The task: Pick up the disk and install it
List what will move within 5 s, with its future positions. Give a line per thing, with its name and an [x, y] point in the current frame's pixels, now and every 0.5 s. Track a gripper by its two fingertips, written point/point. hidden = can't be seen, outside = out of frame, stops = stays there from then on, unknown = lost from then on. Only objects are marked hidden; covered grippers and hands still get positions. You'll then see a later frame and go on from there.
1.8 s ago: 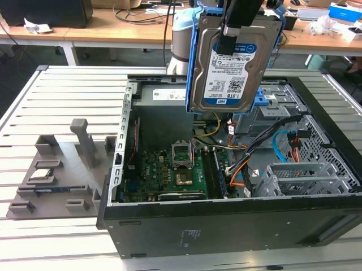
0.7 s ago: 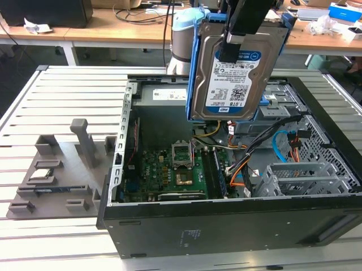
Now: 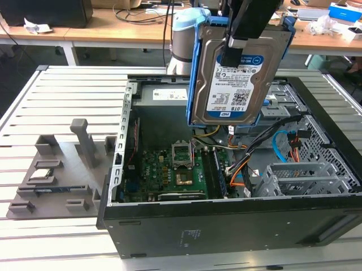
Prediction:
hard disk in blue caddy: [235, 75] [236, 77] [238, 80] [239, 84] [241, 89] [245, 95] [254, 97] [264, 98] [273, 98] [282, 98] [290, 98]
black two-finger gripper: [230, 66]/[228, 58] [231, 68]/[230, 60] [232, 71]/[231, 63] [233, 75]/[232, 66] [236, 81]/[234, 72] [239, 88]/[237, 79] [249, 90]/[246, 81] [260, 91]/[257, 82] [270, 91]/[267, 82] [279, 91]/[276, 82] [288, 92]/[285, 83]

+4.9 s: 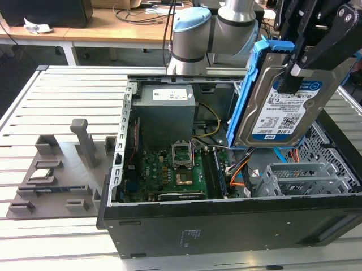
hard disk in blue caddy: [289, 98] [295, 99] [299, 101] [303, 104] [304, 107] [306, 110] [307, 113] [310, 115] [314, 116] [317, 118] [319, 119]
black two-finger gripper: [287, 91]/[283, 82] [294, 92]/[290, 83] [298, 94]/[294, 85] [301, 97]/[298, 88] [303, 101]/[299, 92] [305, 105]/[301, 95] [307, 108]/[303, 99] [310, 110]/[306, 101] [314, 111]/[310, 102] [318, 113]/[313, 104] [320, 114]/[315, 105]

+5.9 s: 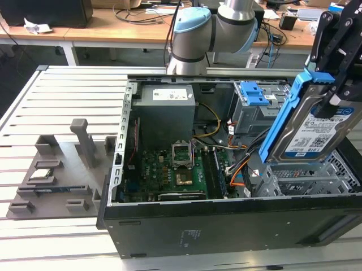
hard disk in blue caddy: [322, 122] [324, 124] [330, 127] [335, 128] [337, 129] [337, 129] [337, 129] [335, 133] [333, 136] [331, 140] [329, 143]
black two-finger gripper: [323, 117]/[318, 107] [325, 119]/[320, 109] [332, 121]/[327, 112] [337, 123]/[332, 113] [340, 124]/[335, 114] [340, 124]/[335, 114] [340, 124]/[335, 115] [338, 128]/[333, 118] [336, 132]/[331, 122] [334, 135]/[330, 126] [332, 139]/[327, 129]

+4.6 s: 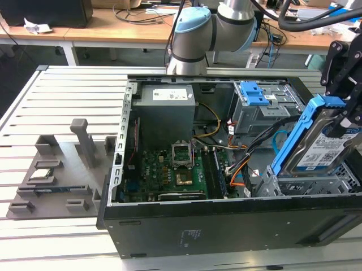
hard disk in blue caddy: [331, 141] [328, 144] [325, 147] [322, 151] [320, 154] [317, 157] [307, 170] [292, 190] stops
black two-finger gripper: [334, 136]/[329, 126] [331, 139]/[327, 130] [328, 142]/[324, 133] [326, 146]/[322, 136] [323, 149]/[319, 140] [321, 152]/[317, 143] [318, 152]/[314, 143] [316, 150]/[311, 140] [315, 148]/[311, 142] [315, 147]/[312, 142] [317, 147]/[314, 143]

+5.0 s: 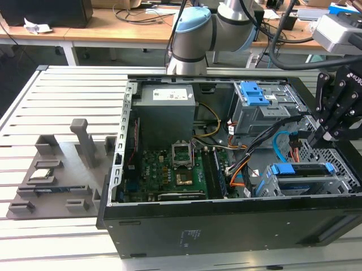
black two-finger gripper: [317, 147]/[314, 143] [324, 146]/[321, 141] [330, 145]/[327, 140] [335, 144]/[331, 139] [336, 143]/[332, 139] [333, 141]/[330, 137] [329, 137]/[326, 134] [321, 132]/[318, 128] [315, 127]/[312, 123] [311, 124]/[307, 120] [310, 124]/[306, 118]

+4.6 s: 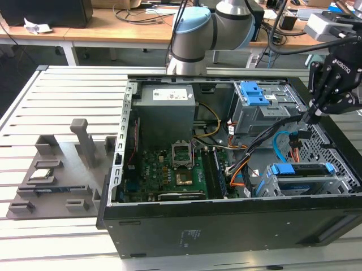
black two-finger gripper: [310, 123]/[307, 119] [310, 124]/[306, 117] [310, 125]/[305, 116] [308, 127]/[302, 117] [305, 130]/[299, 120] [304, 131]/[298, 121] [306, 129]/[300, 119] [308, 128]/[302, 118] [310, 132]/[304, 122] [313, 136]/[306, 125] [313, 139]/[306, 128]

